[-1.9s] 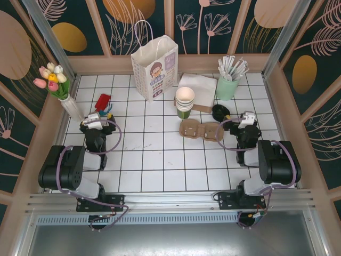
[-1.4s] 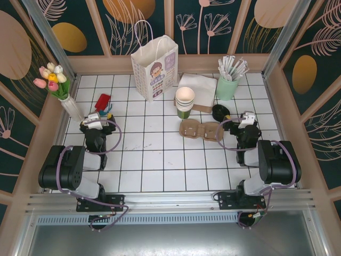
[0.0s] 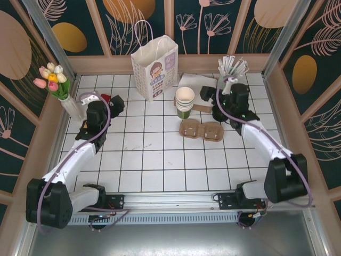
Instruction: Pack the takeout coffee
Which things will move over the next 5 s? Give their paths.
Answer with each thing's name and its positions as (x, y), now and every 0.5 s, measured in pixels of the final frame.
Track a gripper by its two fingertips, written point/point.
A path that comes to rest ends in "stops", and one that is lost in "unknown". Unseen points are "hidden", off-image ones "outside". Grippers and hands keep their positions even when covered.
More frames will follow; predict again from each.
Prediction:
green paper cup: (185, 98) (185, 98) (185, 98) (185, 98) (185, 98) (185, 98) (184, 97) (183, 96) (185, 89) (182, 88) (168, 111)
robot's left gripper: (101, 108)/(117, 98) (108, 113)/(123, 104) (115, 114)/(129, 104) (115, 114)/(129, 104) (115, 115)/(129, 105) (115, 115)/(129, 105) (116, 116)/(130, 106) (116, 115)/(130, 105) (117, 114)/(130, 105) (120, 110)/(134, 101) (117, 116)/(130, 105)
robot's right gripper: (204, 88)/(220, 91) (189, 84)/(203, 86) (187, 86)/(198, 87) (190, 90)/(197, 90) (190, 91)/(194, 90) (190, 91)/(195, 91) (191, 92)/(194, 92) (191, 92)/(191, 92) (192, 85)/(192, 85) (200, 74)/(200, 74) (175, 107)/(176, 107)

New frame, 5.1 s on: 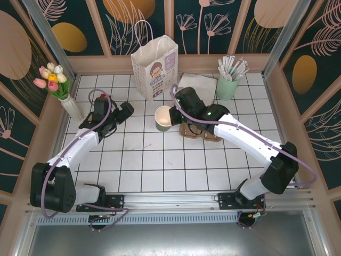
green paper cup: (164, 118) (169, 133) (169, 139) stops
robot's left gripper: (117, 120)/(130, 109) (126, 132)/(141, 122) (130, 135)/(144, 126) (130, 136)/(145, 127) (131, 136)/(145, 127) (131, 133)/(145, 123) stops
robot's right gripper: (173, 112)/(173, 112) (176, 127)/(177, 126) (176, 132)/(176, 132) (176, 132)/(179, 132) (176, 132)/(182, 131) (194, 109)/(210, 112) (213, 115)/(224, 115) (211, 113)/(219, 112) (212, 115)/(217, 113) (213, 112)/(216, 112) (214, 109)/(215, 108)

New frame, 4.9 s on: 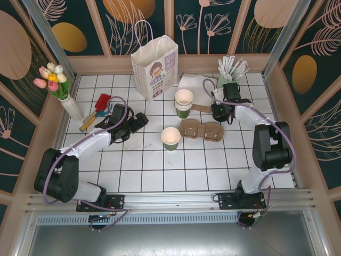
black cup lid: (220, 110) (201, 104) (182, 104) (169, 108) (167, 103) (163, 93) (159, 83) (156, 72) (156, 71) (157, 71) (163, 74)
robot's left gripper: (131, 131)/(145, 121) (131, 115)/(147, 110) (140, 96)/(156, 100) (150, 96)/(163, 103) (154, 99)/(161, 104) (158, 101)/(160, 102) (152, 90)/(154, 91) (146, 69)/(148, 70) (149, 68)/(151, 69) (150, 67)/(152, 69) (152, 69)/(154, 71)
robot's right gripper: (214, 109)/(216, 109) (205, 105)/(206, 104) (180, 114)/(180, 114) (169, 116)/(169, 115) (166, 113)/(166, 113) (165, 114)/(165, 112) (163, 107)/(179, 91) (173, 72)/(175, 85) (162, 71)/(158, 83) (165, 67)/(161, 74) (166, 69)/(165, 70)

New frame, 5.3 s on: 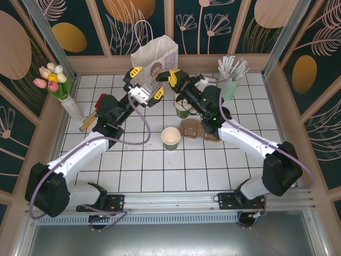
black cup lid: (167, 76) (191, 79) (186, 87) (175, 105) (172, 109) (172, 110) (171, 111) (170, 112) (168, 109) (165, 104) (157, 105)
robot's left gripper: (143, 69)/(161, 86) (132, 85)/(151, 93) (148, 93)/(160, 107) (159, 96)/(164, 109) (163, 103)/(165, 111) (164, 104)/(165, 111) (162, 100)/(165, 112) (163, 103)/(164, 110) (164, 107)/(165, 108) (159, 101)/(160, 102) (148, 105)/(148, 105)
robot's right gripper: (171, 71)/(171, 72) (189, 81)/(189, 81) (187, 98)/(187, 97) (178, 116)/(178, 115) (175, 120)/(175, 120) (175, 121)/(175, 120) (176, 122)/(175, 121) (173, 123)/(173, 122) (171, 124)/(170, 123) (172, 125)/(171, 114) (193, 98)/(210, 97)

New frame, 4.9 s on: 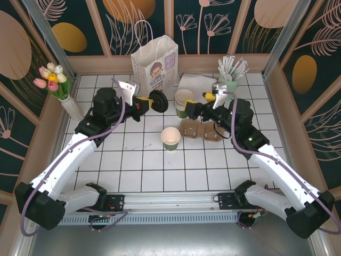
black cup lid: (158, 101) (153, 119) (158, 131) (163, 132) (167, 133) (168, 135) (168, 136) (169, 135) stops
robot's left gripper: (150, 101)/(151, 101) (145, 122)/(145, 121) (151, 132)/(151, 132) (157, 134)/(158, 134) (159, 134)/(160, 133) (161, 135)/(161, 135) (161, 136)/(161, 136) (162, 135)/(163, 135) stops
robot's right gripper: (186, 101)/(202, 94) (200, 114)/(214, 120) (193, 123)/(204, 129) (185, 130)/(193, 136) (174, 129)/(182, 133) (170, 130)/(178, 134) (168, 130)/(176, 134) (175, 127)/(182, 131) (181, 133)/(187, 136) (179, 133)/(182, 135) (179, 132)/(181, 134)

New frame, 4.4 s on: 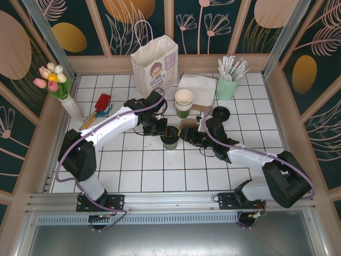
robot's right gripper: (179, 133)/(183, 135) (179, 133)/(181, 134) (179, 133)/(182, 134) (180, 133)/(183, 134) (181, 134)/(183, 134) (181, 134)/(185, 135) (181, 145)/(189, 146) (176, 143)/(184, 143) (174, 141)/(183, 141) (174, 141)/(182, 142) (175, 144)/(185, 146)

